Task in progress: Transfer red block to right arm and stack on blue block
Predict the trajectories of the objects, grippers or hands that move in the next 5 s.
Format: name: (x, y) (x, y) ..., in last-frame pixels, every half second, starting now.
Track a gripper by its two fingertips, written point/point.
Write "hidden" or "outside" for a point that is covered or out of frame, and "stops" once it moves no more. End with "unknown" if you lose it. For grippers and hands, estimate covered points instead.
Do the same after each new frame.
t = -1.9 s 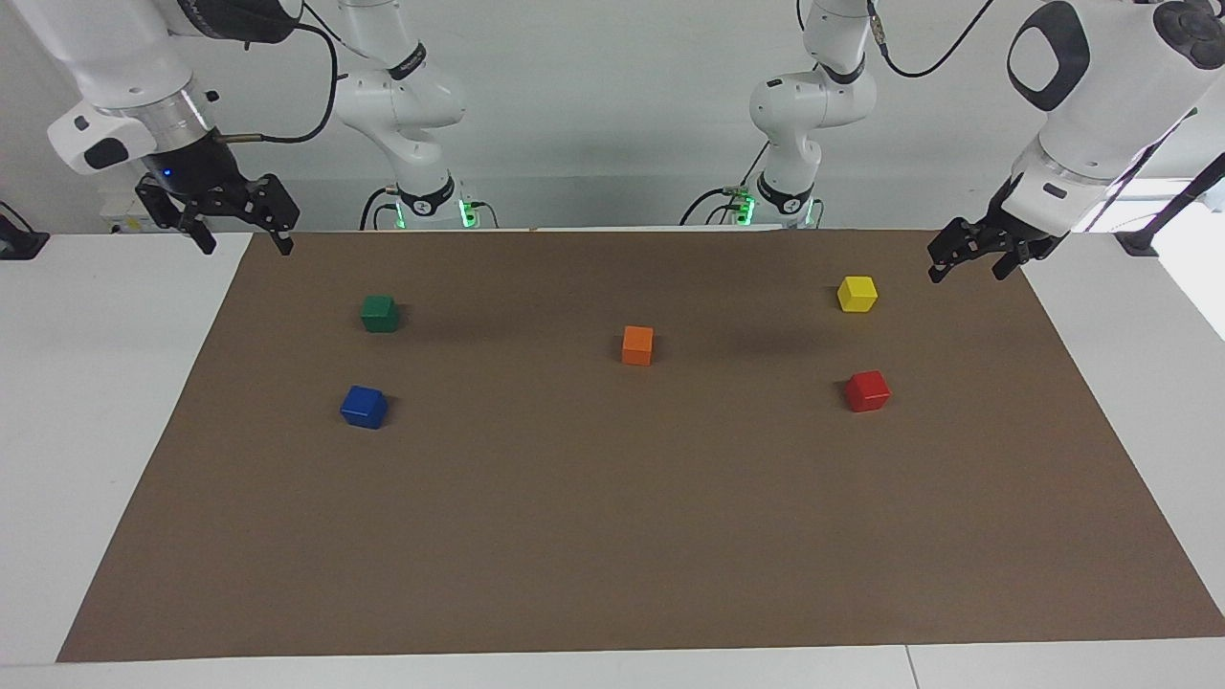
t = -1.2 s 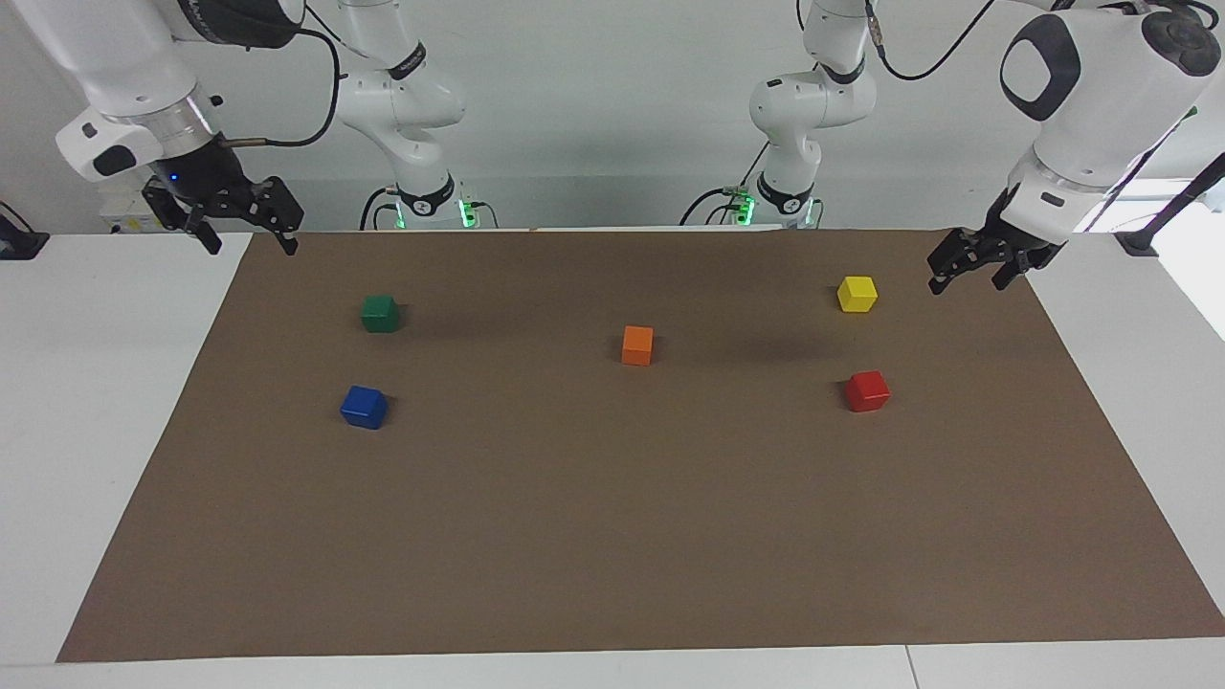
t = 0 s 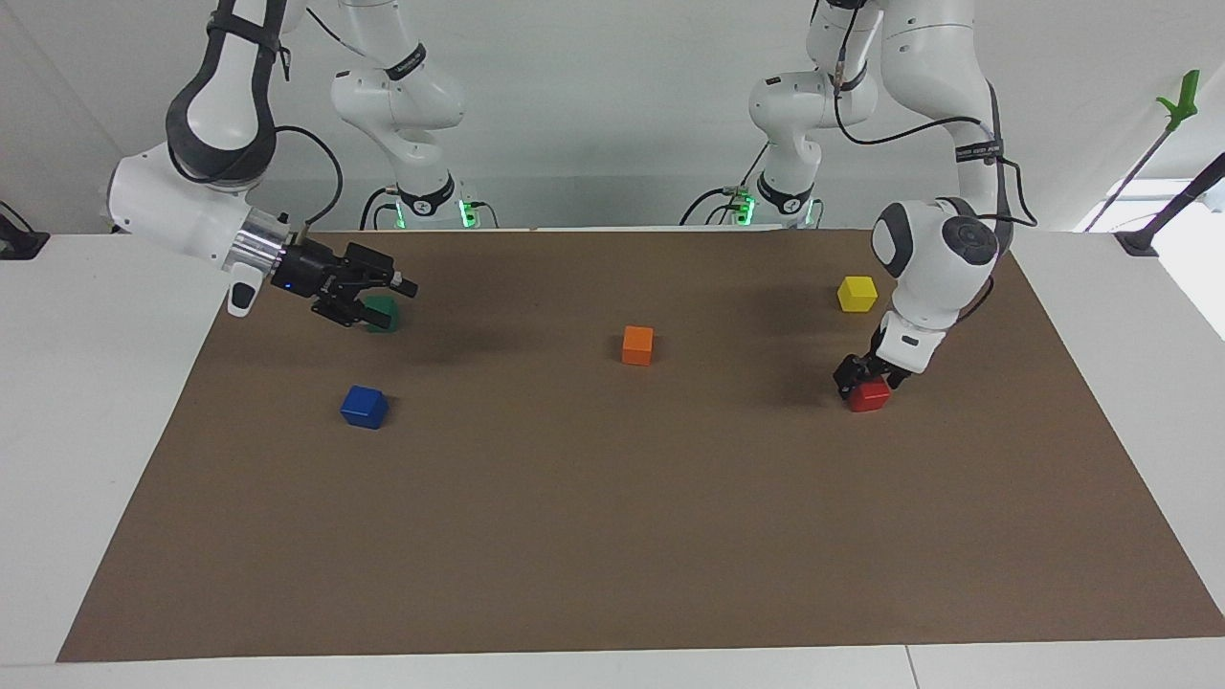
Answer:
red block: (867, 390) (867, 392) (871, 372) (799, 296) (724, 248) (670, 226) (637, 213) (623, 209) (623, 211) stops
robot's left gripper: (847, 395)/(892, 384) (841, 397)/(880, 387) (852, 373)/(877, 362) (786, 302)/(800, 281) (726, 266)/(725, 238) (660, 235)/(653, 208) (624, 225)/(617, 202) (615, 224)/(609, 202) (619, 228)/(612, 206) (620, 228)/(612, 205) (635, 232)/(621, 193)
robot's right gripper: (390, 322)/(415, 293) (471, 310)/(476, 271) (546, 277)/(524, 238) (605, 252)/(571, 216) (608, 248)/(568, 217) (610, 256)/(569, 231) (626, 247)/(584, 224) (646, 236)/(603, 214) (646, 225)/(621, 212) stops

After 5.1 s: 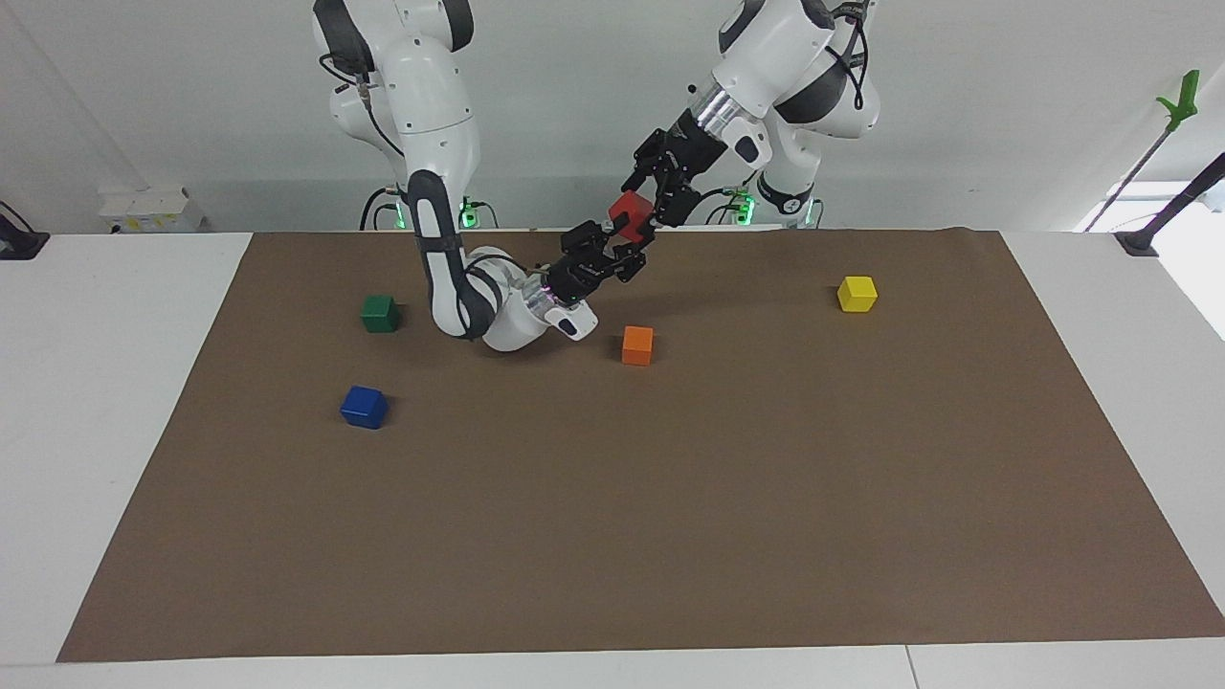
red block: (632, 216) (637, 224) (645, 248) (647, 264) (633, 275) (593, 296) (514, 329) (427, 345) (369, 368) (358, 376) (342, 383)
robot's left gripper: (642, 235)/(626, 195) (719, 245)/(712, 206) (821, 266)/(831, 239) (905, 243)/(948, 222) (931, 245)/(984, 227) (917, 266)/(974, 252) (914, 268)/(971, 256) (915, 260)/(973, 248) (917, 263)/(975, 252) (910, 268)/(971, 259) (898, 269)/(961, 264)
robot's right gripper: (653, 231)/(630, 217) (657, 242)/(637, 226) (662, 269)/(649, 251) (658, 293)/(658, 276) (635, 300)/(647, 285) (583, 319)/(608, 310) (500, 345)/(531, 343) (406, 356)/(439, 360) (356, 378)/(387, 385) (337, 390)/(370, 394) (332, 392)/(362, 398)

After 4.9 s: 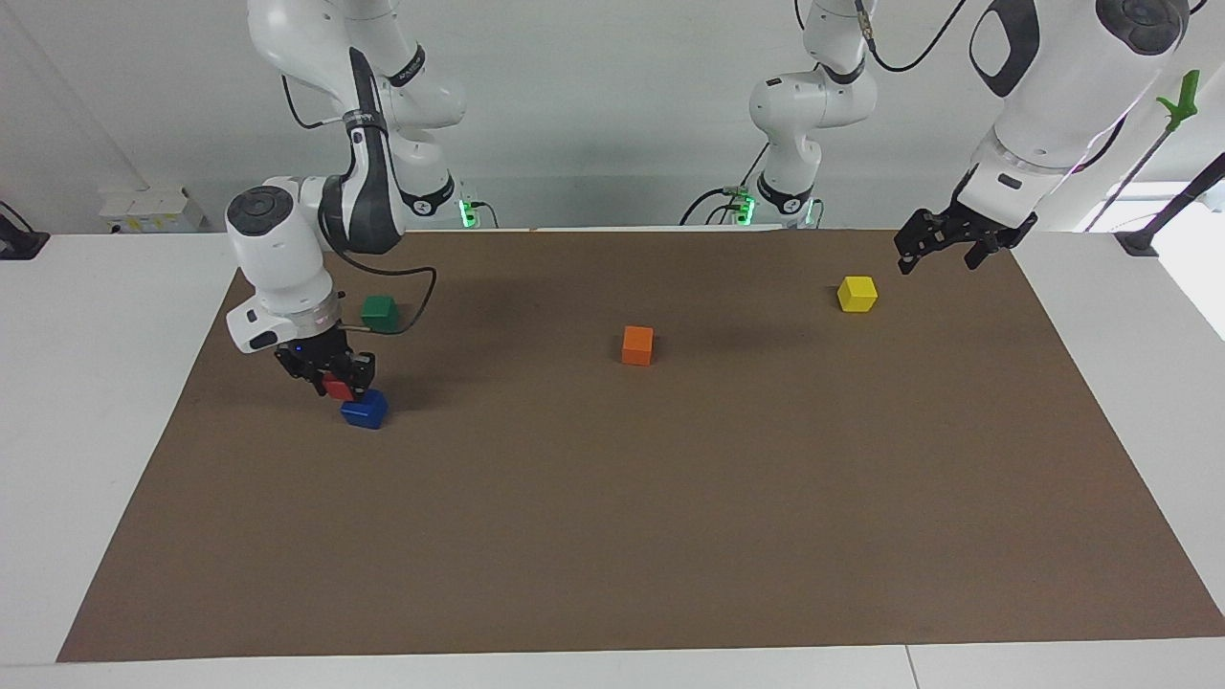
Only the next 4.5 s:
robot's right gripper: (326, 393)/(357, 398) (330, 396)/(360, 401) (332, 404)/(363, 409) (332, 404)/(362, 410) (324, 401)/(367, 410) (305, 391)/(360, 399) (253, 331)/(320, 336) (253, 246)/(322, 250) (252, 232)/(321, 233) (247, 235)/(317, 237)

